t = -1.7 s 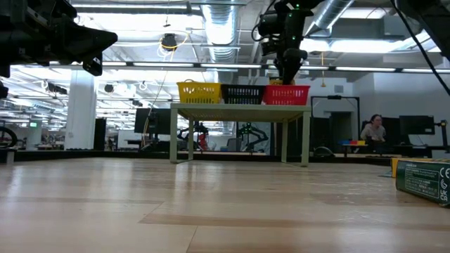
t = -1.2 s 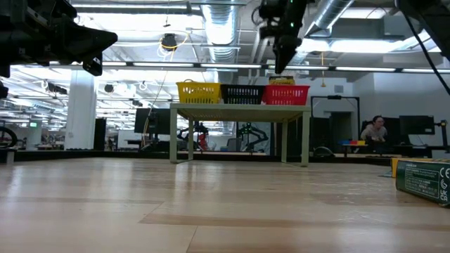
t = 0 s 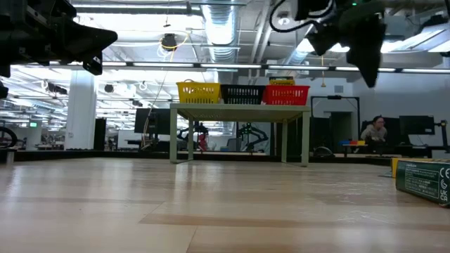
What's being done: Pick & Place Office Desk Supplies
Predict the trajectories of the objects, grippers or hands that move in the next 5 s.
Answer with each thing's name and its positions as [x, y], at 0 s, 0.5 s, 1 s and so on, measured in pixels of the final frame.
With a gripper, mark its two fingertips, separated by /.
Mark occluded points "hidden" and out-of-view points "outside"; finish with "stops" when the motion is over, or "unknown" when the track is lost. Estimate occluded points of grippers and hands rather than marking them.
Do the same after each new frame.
yellow and green Crayola crayon box: [433, 171] [435, 171] [437, 171] [439, 171] [423, 168] [380, 166] [353, 169] [353, 167] [354, 160] [355, 153] [353, 151]
robot's right gripper: [371, 81]/[370, 88] [435, 124]/[424, 127] outside/[445, 166] outside [448, 166]/[448, 166] [362, 149]/[362, 149] [331, 139]/[331, 139] [375, 123]/[362, 132] [376, 135]/[360, 143] [379, 171]/[363, 170] [373, 162]/[356, 167]

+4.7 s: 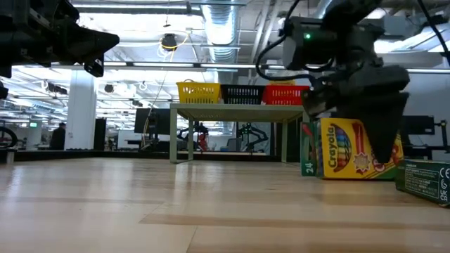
yellow and green Crayola crayon box: [355, 150] [351, 151] [347, 153] [331, 145] [274, 106] [259, 127] [270, 139] [274, 145] [276, 153] [278, 162] [279, 162]
robot's right gripper: [385, 165]/[371, 172] [377, 163]/[359, 167] [371, 164]/[354, 165] [366, 163]/[355, 160] [280, 115]/[280, 118] [270, 157]/[270, 153] [294, 160]/[288, 156] [289, 133]/[283, 133] [274, 95]/[272, 98] [279, 104]/[278, 105] [262, 114]/[263, 121]

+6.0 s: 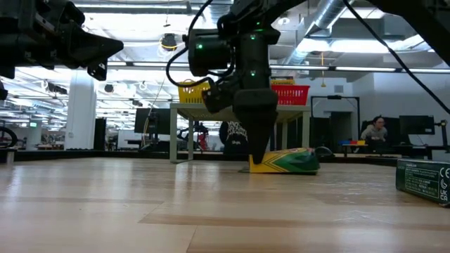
yellow and green Crayola crayon box: [283, 161] [254, 122] [218, 72] [228, 99] [228, 115] [220, 124] [212, 134] [238, 136] [266, 136] [269, 136] [271, 99]
robot's right gripper: [258, 164]/[256, 160] [261, 156]/[260, 157] [202, 49]/[204, 65] [226, 67]/[230, 79] [209, 104]/[216, 109] [207, 127]/[215, 130] [212, 143]/[218, 146] [240, 132]/[239, 130] [269, 146]/[252, 129] [281, 129]/[259, 117] [284, 124]/[268, 118]

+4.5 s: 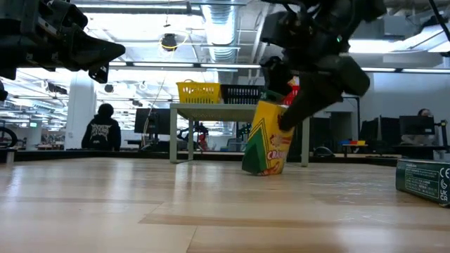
yellow and green Crayola crayon box: [269, 136] [271, 99] [273, 62] [275, 25] [281, 45] [280, 73] [283, 83] [284, 85] [284, 87] stops
robot's right gripper: [281, 129]/[259, 117] [284, 124]/[268, 118] [277, 104]/[270, 102] [283, 17]/[282, 17] [285, 42]/[285, 41] [283, 66]/[282, 65] [285, 73]/[284, 72] [284, 78]/[283, 78] [284, 78]/[283, 78] [286, 79]/[285, 77] [285, 75]/[284, 72]

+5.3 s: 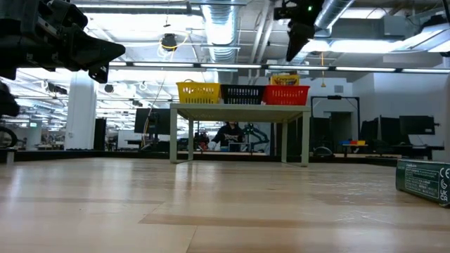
yellow and green Crayola crayon box: [437, 182] [437, 182] [437, 182] [437, 165] [436, 137] [430, 164] [425, 185] [420, 185] stops
robot's right gripper: [286, 61]/[285, 58] [314, 31]/[312, 39] outside outside outside outside outside outside outside outside outside

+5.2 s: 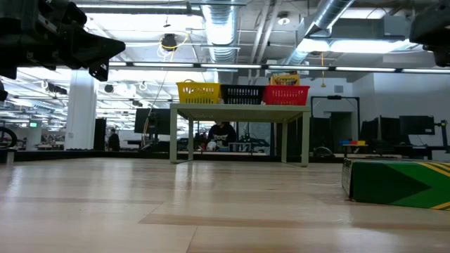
yellow and green Crayola crayon box: [418, 185] [379, 183] [355, 182] [352, 181] [346, 180] [339, 180] [332, 179] [328, 179] [331, 160] [330, 98] [299, 37]
robot's right gripper: outside outside outside [430, 174]/outside [412, 171]/[448, 182] [399, 168]/[432, 179] [386, 188]/[418, 199] [379, 189]/[391, 193] [378, 180]/[378, 180] [345, 50]/[345, 50] [312, 24]/[312, 24]

